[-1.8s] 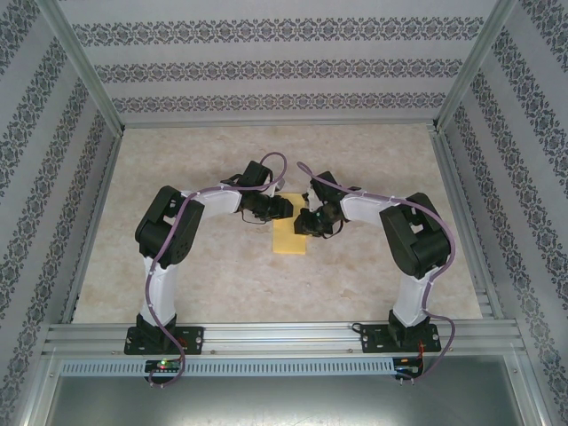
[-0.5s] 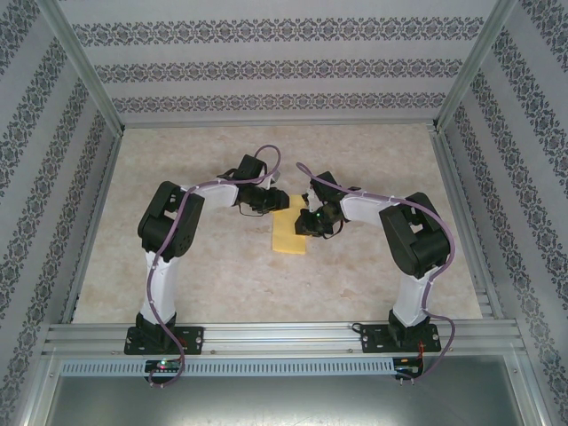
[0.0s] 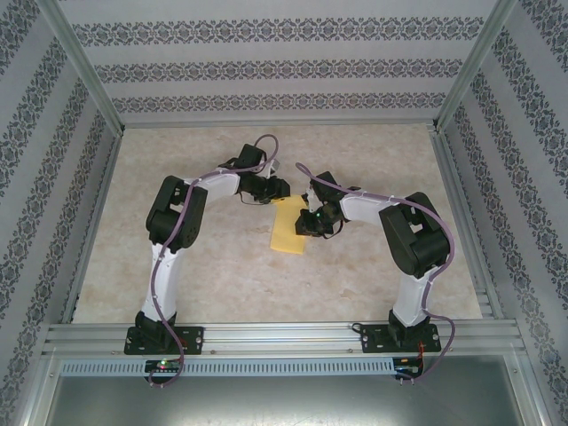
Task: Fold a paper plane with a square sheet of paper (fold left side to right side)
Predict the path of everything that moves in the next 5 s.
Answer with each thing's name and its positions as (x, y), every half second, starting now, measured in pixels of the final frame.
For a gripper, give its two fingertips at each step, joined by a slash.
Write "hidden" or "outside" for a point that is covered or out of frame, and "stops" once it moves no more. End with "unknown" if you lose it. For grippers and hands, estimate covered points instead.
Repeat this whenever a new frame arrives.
robot's left gripper: (282, 198)/(289, 195) (275, 193)/(282, 191) (285, 214)/(292, 212) (285, 216)/(291, 214) (268, 202)/(276, 200) (265, 213)/(274, 210) (269, 226)/(279, 225) (269, 226)/(283, 230) (282, 239)/(299, 252) (295, 243)/(311, 260) (293, 242)/(302, 251)
robot's right gripper: (298, 234)/(301, 235) (298, 234)/(301, 235) (298, 234)/(301, 235) (299, 234)/(302, 235) (299, 234)/(302, 235) (307, 212)/(318, 215) (303, 222)/(313, 228) (299, 220)/(305, 225) stops

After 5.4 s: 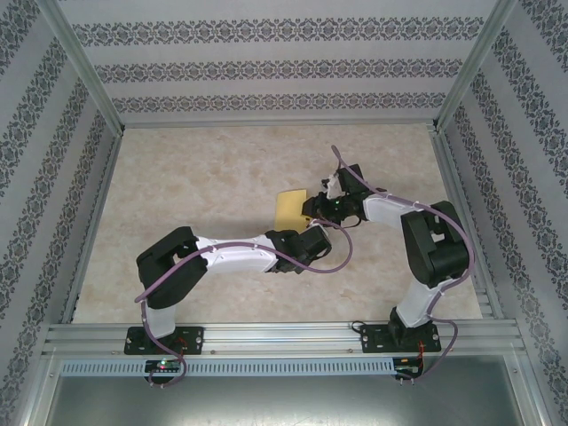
robot's left gripper: (298, 247)/(298, 248) (294, 239)/(294, 240) (289, 238)/(290, 238) (284, 240)/(284, 240) (280, 234)/(280, 235) (277, 231)/(277, 231) stops
robot's right gripper: (301, 214)/(307, 218) (322, 213)/(327, 217) (305, 243)/(305, 244) (303, 249)/(303, 249) stops

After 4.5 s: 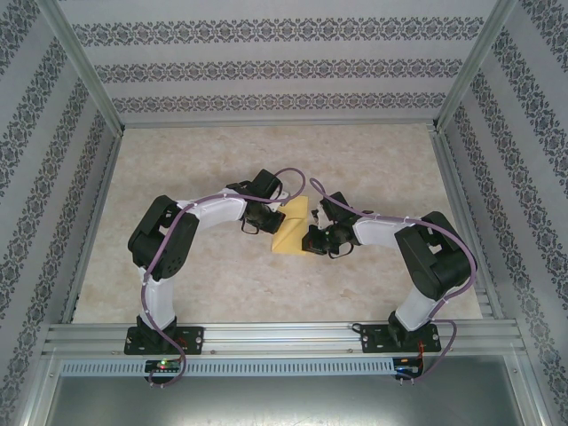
robot's left gripper: (276, 227)/(276, 227) (276, 228)/(276, 229) (276, 229)/(276, 229) (276, 229)/(276, 229) (276, 229)/(276, 229) (276, 229)/(276, 229) (276, 229)/(276, 229) (273, 218)/(280, 222) (283, 242)/(288, 242) (281, 246)/(285, 246) (278, 248)/(282, 248)
robot's right gripper: (303, 250)/(304, 250) (303, 250)/(303, 250) (299, 235)/(299, 235) (289, 224)/(289, 224) (285, 223)/(285, 223) (288, 229)/(288, 229) (290, 232)/(290, 232) stops

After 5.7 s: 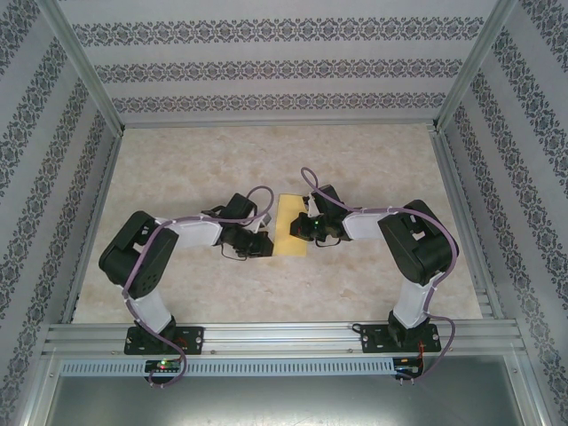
robot's left gripper: (271, 254)/(273, 254) (276, 245)/(278, 244) (275, 248)/(277, 248) (277, 249)/(279, 249) (277, 249)/(279, 249) (277, 249)/(279, 249) (277, 249)/(279, 249) (277, 249)/(279, 249) (277, 249)/(279, 249) stops
robot's right gripper: (291, 233)/(291, 233) (291, 233)/(292, 233) (293, 234)/(293, 234) (284, 242)/(285, 242) (285, 243)/(285, 243) (289, 239)/(289, 239) (298, 233)/(298, 233) (307, 227)/(307, 227) (313, 219)/(313, 219) (297, 229)/(297, 229) (297, 230)/(297, 230)

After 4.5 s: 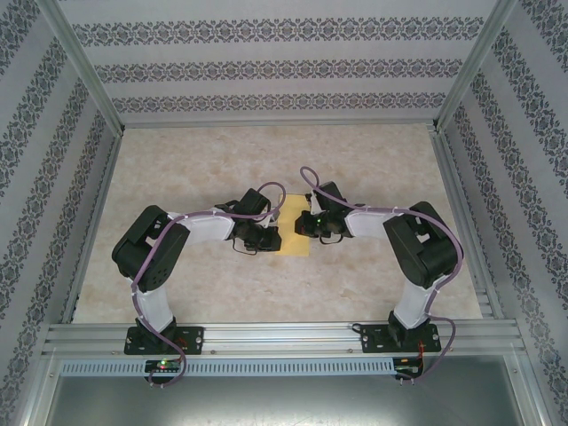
robot's left gripper: (277, 249)/(279, 249) (281, 247)/(283, 247) (287, 246)/(289, 246) (284, 248)/(286, 248) (276, 254)/(278, 254) (262, 250)/(269, 249) (272, 232)/(282, 230) (280, 227)/(286, 226) (280, 225)/(281, 225) (278, 224)/(281, 223) (255, 210)/(271, 207)
robot's right gripper: (297, 229)/(297, 229) (297, 230)/(297, 230) (297, 230)/(297, 230) (297, 230)/(297, 230) (298, 231)/(298, 231) (299, 226)/(304, 227) (315, 214)/(332, 220) (312, 215)/(331, 224) (302, 223)/(318, 232) (291, 225)/(298, 229) (298, 217)/(298, 217)

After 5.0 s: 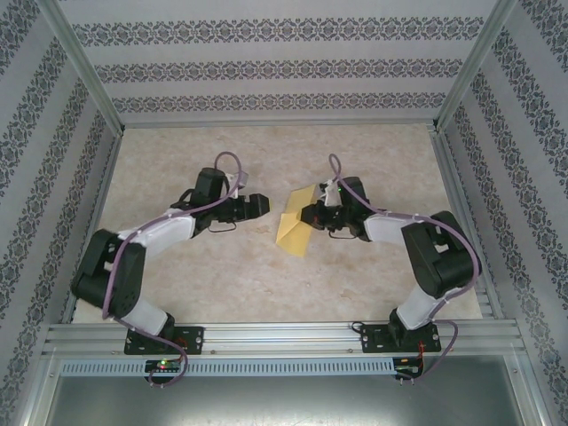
yellow paper sheet: (296, 221) (307, 163) (286, 152) (287, 155) (287, 166) (261, 209) (256, 229) (262, 237) (270, 241) stops
robot's left gripper: (255, 211)/(271, 207) (251, 178)/(261, 174) (275, 164)/(276, 164) (280, 167)/(280, 168) (279, 179)/(280, 179) (256, 223)/(257, 223) (247, 237)/(247, 237) (267, 243)/(273, 247) (282, 240)/(297, 248) (252, 225)/(269, 224) (242, 246)/(257, 239)
robot's right gripper: (298, 217)/(298, 217) (312, 171)/(312, 171) (293, 164)/(293, 164) (292, 166)/(292, 165) (315, 170)/(321, 167) (361, 196)/(393, 199) (370, 197)/(403, 201) (368, 199)/(401, 202) (358, 204)/(389, 207) (325, 211)/(340, 214) (275, 214)/(287, 216)

